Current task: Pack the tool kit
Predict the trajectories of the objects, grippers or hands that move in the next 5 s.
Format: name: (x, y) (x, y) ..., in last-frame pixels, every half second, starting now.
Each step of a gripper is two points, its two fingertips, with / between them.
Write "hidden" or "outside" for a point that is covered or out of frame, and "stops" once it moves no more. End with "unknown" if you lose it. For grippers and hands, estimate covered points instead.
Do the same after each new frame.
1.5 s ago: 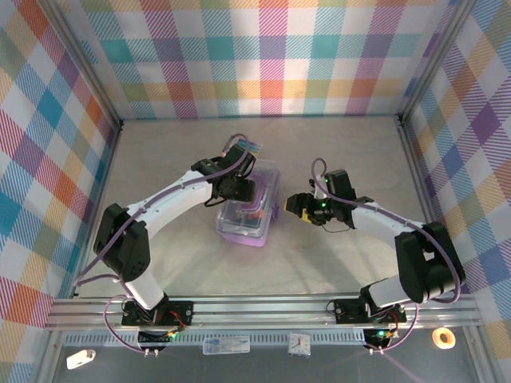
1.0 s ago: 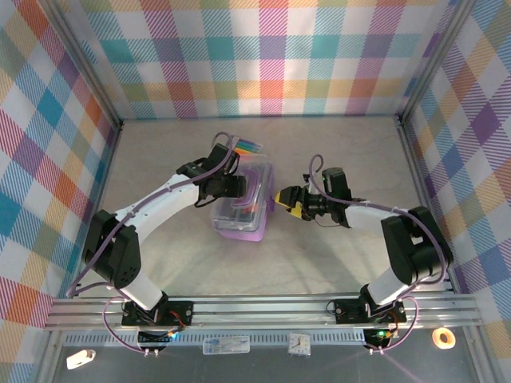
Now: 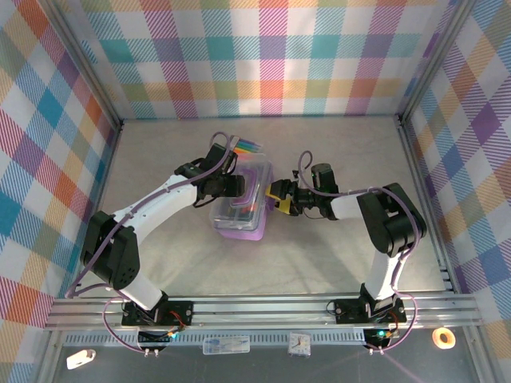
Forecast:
robot's left gripper: (220, 188)/(237, 188) (219, 187)/(236, 187) (218, 187)/(235, 187) (219, 186)/(235, 187) (222, 186)/(238, 187) (225, 187)/(240, 188) (228, 187)/(243, 189) stops
robot's right gripper: (266, 193)/(274, 205) (264, 192)/(272, 203) (266, 191)/(273, 203) (267, 189)/(275, 199) (268, 189)/(276, 197) (265, 191)/(273, 199) (264, 191)/(271, 198) (263, 191)/(271, 198) (267, 191)/(276, 198) (283, 193)/(292, 200) (284, 201)/(290, 206)

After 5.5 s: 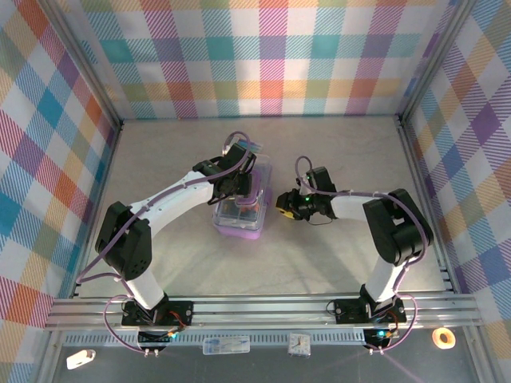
robot's left gripper: (230, 185)/(245, 187) (230, 185)/(245, 187) (232, 186)/(247, 187) (233, 186)/(248, 187) (243, 188)/(266, 191) (215, 173)/(247, 176) (185, 176)/(218, 182) (156, 191)/(187, 189) (159, 197)/(186, 194) (163, 187)/(190, 185) (164, 187)/(191, 186)
robot's right gripper: (276, 206)/(281, 210) (273, 202)/(279, 206) (270, 203)/(276, 207) (269, 203)/(275, 208) (289, 180)/(298, 184) (299, 164)/(321, 169) (319, 168)/(347, 168) (315, 182)/(343, 166) (317, 191)/(344, 175) (325, 197)/(352, 184) (324, 199)/(350, 190)

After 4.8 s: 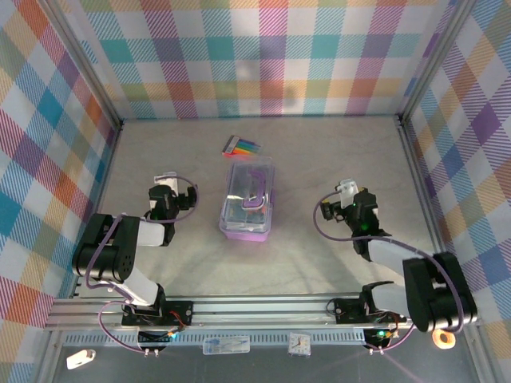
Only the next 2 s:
robot's right gripper: (326, 199)/(353, 190) (329, 191)/(355, 185) (336, 185)/(362, 184) stops

